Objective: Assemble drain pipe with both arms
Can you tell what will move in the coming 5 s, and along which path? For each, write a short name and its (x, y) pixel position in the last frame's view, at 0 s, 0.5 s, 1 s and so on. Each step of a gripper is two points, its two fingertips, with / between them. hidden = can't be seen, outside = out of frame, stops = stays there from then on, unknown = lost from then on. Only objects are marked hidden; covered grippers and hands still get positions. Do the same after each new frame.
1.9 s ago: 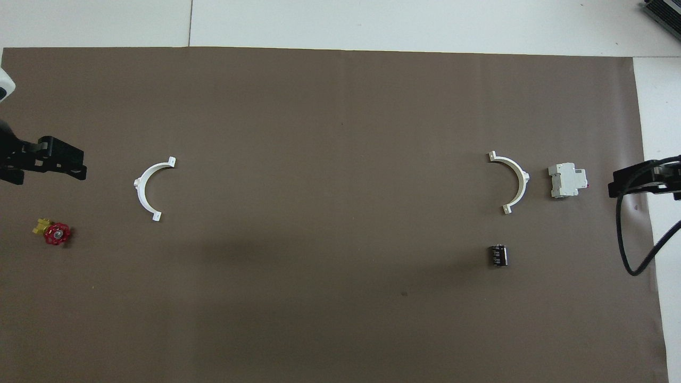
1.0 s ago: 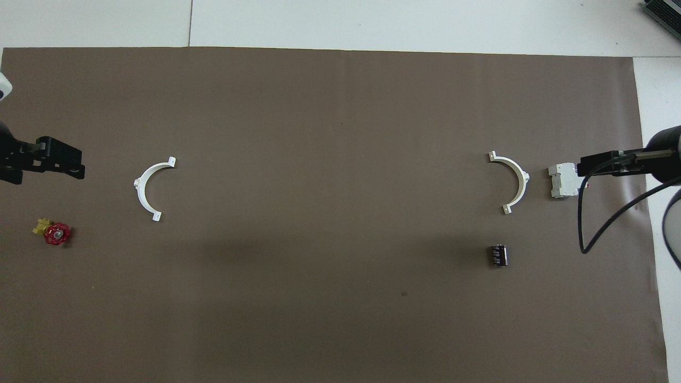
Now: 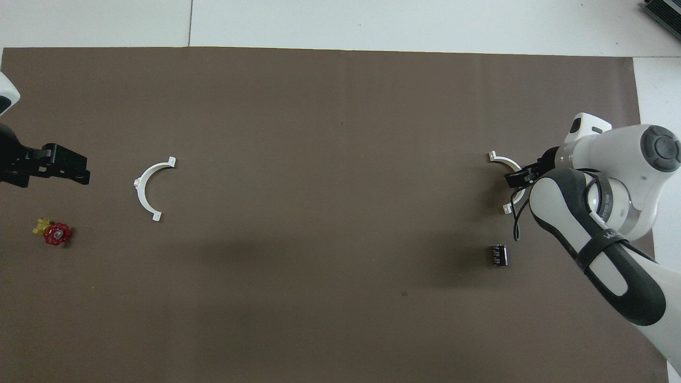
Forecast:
white half-ring pipe clamp: (510, 182) (510, 182) (503, 163) (414, 173) (351, 194) (336, 201) (336, 205) stops
robot's left gripper: (82, 177)/(23, 180) (81, 172)/(22, 175) (81, 171)/(22, 175) (81, 171)/(22, 174) (82, 171)/(24, 174) (82, 168)/(23, 171) (82, 168)/(24, 171) (92, 151)/(36, 154) (125, 153)/(78, 157) (137, 171)/(95, 175) (149, 174)/(111, 181)
robot's right gripper: (542, 162)/(511, 177) (531, 170)/(519, 176) (524, 159)/(516, 160) (435, 169)/(427, 170) (363, 192)/(355, 192) (353, 198)/(345, 199) (356, 202)/(344, 203) (393, 183)/(354, 182) (521, 161)/(476, 156) (617, 172)/(569, 168) outside/(634, 179)

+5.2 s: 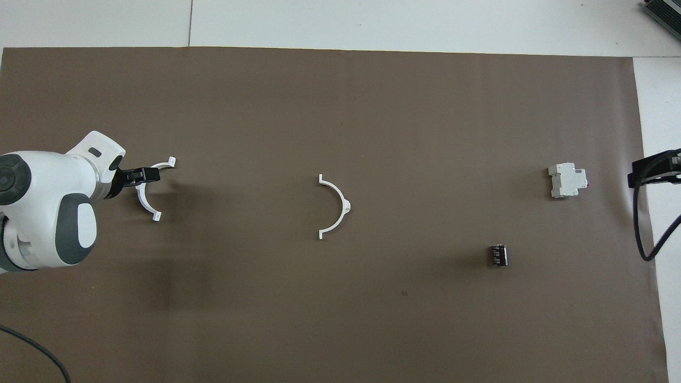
white half-ring pipe clamp: (154, 188) (154, 188) (154, 188) (154, 188) (158, 177) (204, 170) (265, 182) (288, 197) (301, 205) stops
robot's left gripper: (153, 174)/(115, 181) (154, 175)/(117, 182) (155, 175)/(118, 183) (158, 177)/(125, 184) (146, 176)/(138, 178) (199, 169)/(191, 170) (260, 183)/(252, 184) (288, 200)/(279, 200) (293, 203)/(285, 203) stops
robot's right gripper: outside/(632, 185) (677, 186)/(615, 184) stops

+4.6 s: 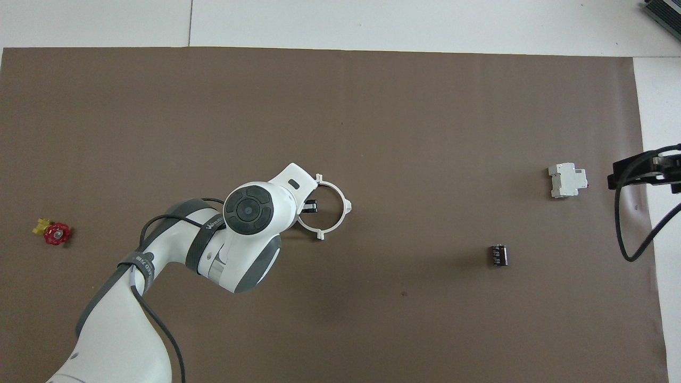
robot's left gripper: (296, 204)/(288, 205) (296, 204)/(288, 205) (296, 204)/(288, 205) (308, 209)/(276, 211) (304, 206)/(268, 209) (253, 185)/(211, 193) (132, 178)/(82, 182) (72, 178)/(13, 181) (87, 185)/(28, 185) (95, 194)/(35, 192) (80, 198)/(19, 197)

